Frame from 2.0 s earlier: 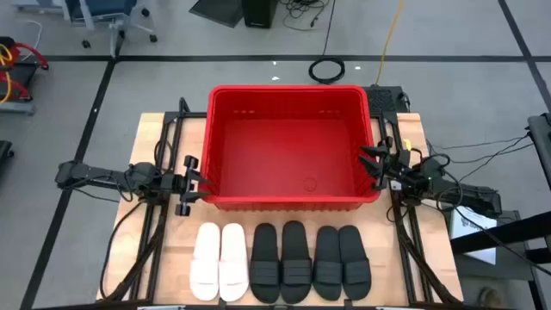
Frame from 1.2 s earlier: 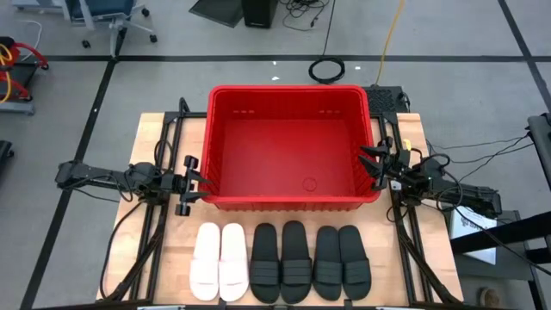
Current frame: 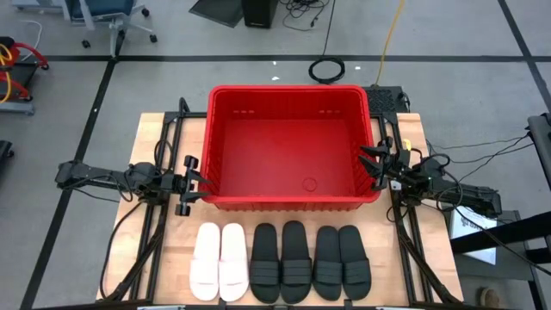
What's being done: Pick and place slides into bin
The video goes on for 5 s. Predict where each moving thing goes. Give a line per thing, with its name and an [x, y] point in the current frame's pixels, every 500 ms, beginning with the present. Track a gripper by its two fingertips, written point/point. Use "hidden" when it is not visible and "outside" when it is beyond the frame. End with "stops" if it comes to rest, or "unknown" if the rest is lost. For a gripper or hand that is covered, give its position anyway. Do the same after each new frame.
robot's left gripper: [214, 185]/[213, 194] [214, 185]/[213, 194] [214, 185]/[213, 194] [214, 185]/[213, 194] [214, 185]/[213, 194] [214, 185]/[213, 194] [214, 185]/[212, 194] [214, 184]/[212, 194] [210, 182]/[208, 191] [208, 179]/[205, 188] [198, 171]/[196, 181]
robot's right gripper: [359, 157]/[360, 149] [359, 157]/[360, 149] [359, 157]/[360, 149] [359, 157]/[360, 149] [359, 157]/[360, 149] [359, 157]/[360, 149] [359, 157]/[360, 149] [359, 157]/[360, 149] [360, 157]/[360, 149] [365, 159]/[365, 151] [383, 161]/[381, 152]

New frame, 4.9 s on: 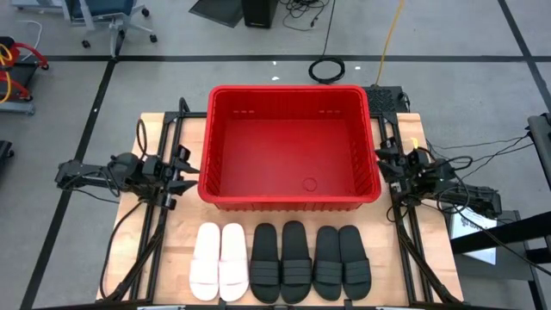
robot's left gripper: [201, 173]/[198, 183] [189, 153]/[186, 164] [189, 137]/[184, 150] [209, 219]/[201, 229] [214, 255]/[208, 264] [213, 255]/[209, 265] [205, 259]/[203, 267] [205, 260]/[204, 267] [207, 268]/[206, 275] [212, 274]/[211, 277] [208, 277]/[208, 277]
robot's right gripper: [378, 162]/[376, 153] [409, 154]/[406, 143] [396, 152]/[393, 139] [378, 155]/[376, 143] [372, 160]/[369, 148] [368, 170]/[364, 158] [360, 174]/[356, 162] [355, 180]/[351, 168] stops

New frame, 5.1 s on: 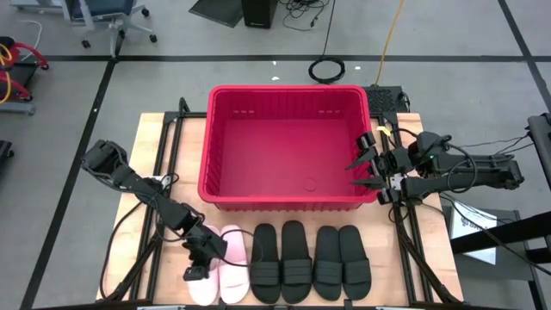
pale pink slide sandal: [204, 265] [203, 269] [205, 271] [217, 258] [237, 224] [227, 166] [221, 128] [224, 116] [230, 115] [242, 136] [235, 155]
robot's left gripper: [207, 278]/[207, 278] [207, 285]/[207, 285] [204, 283]/[204, 283] [214, 276]/[214, 276] [232, 244]/[232, 244] [228, 185]/[228, 186] [223, 148]/[223, 148] [227, 128]/[227, 128] [238, 123]/[238, 123] [251, 146]/[251, 146] [236, 168]/[236, 168]
robot's right gripper: [356, 179]/[352, 167] [356, 179]/[352, 167] [356, 179]/[352, 167] [356, 178]/[352, 167] [350, 180]/[346, 168] [350, 180]/[347, 168] [346, 164]/[346, 151] [344, 150]/[345, 139] [339, 147]/[340, 136] [335, 151]/[336, 140] [334, 154]/[335, 143]

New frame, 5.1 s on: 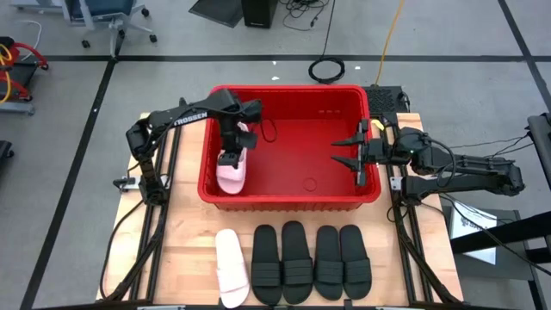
pale pink slide sandal: [232, 158] [238, 162] [233, 168] [233, 171] stops
robot's left gripper: [236, 168]/[236, 168] [241, 172]/[241, 172] [236, 177]/[236, 177] [237, 179]/[237, 179] [238, 174]/[238, 178] [239, 167]/[239, 174] [242, 146]/[242, 155] [248, 119]/[250, 130] [239, 114]/[241, 128] [236, 162]/[234, 177] [230, 206]/[228, 221]
robot's right gripper: [334, 154]/[335, 143] [330, 156]/[331, 145] [326, 157]/[326, 146] [326, 156]/[326, 146] [326, 156]/[326, 146] [326, 156]/[326, 145] [326, 156]/[326, 145] [325, 161]/[325, 151] [325, 168]/[324, 158] stops

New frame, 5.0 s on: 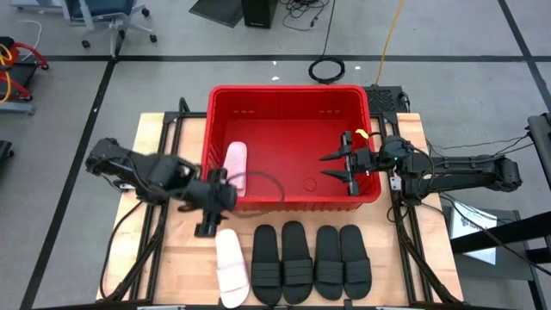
pale pink slide sandal: [232, 268] [232, 268] [232, 268] [232, 268] [232, 268] [232, 268] [236, 270] [243, 272] [243, 232] [233, 181] [226, 143]
robot's left gripper: [230, 204]/[228, 219] [231, 239]/[229, 252] [233, 256]/[232, 268] [234, 263]/[233, 274] [235, 274]/[233, 284] [235, 280]/[235, 282] [233, 289]/[233, 289] [237, 288]/[237, 288] [233, 252]/[232, 254] [233, 200]/[232, 201] [230, 163]/[229, 164]

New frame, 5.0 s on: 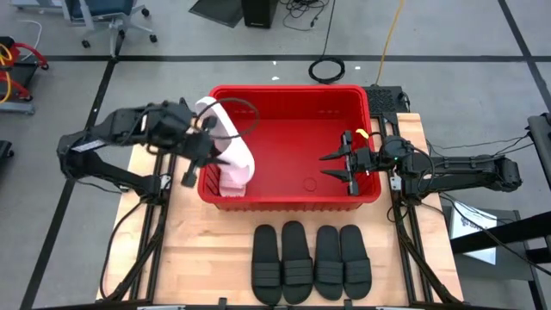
pale pink slide sandal: [226, 140] [233, 117] [237, 126] [240, 134] [234, 140] [232, 141] [232, 140] [227, 147] stops
robot's left gripper: [230, 161]/[230, 162] [233, 137]/[233, 137] [236, 133]/[236, 134] [239, 149]/[238, 150] [229, 153]/[229, 154] [231, 148]/[231, 149] [230, 150]/[230, 151] [224, 160]/[224, 161] [226, 157]/[226, 161] [225, 156]/[225, 163] [225, 152]/[225, 160]

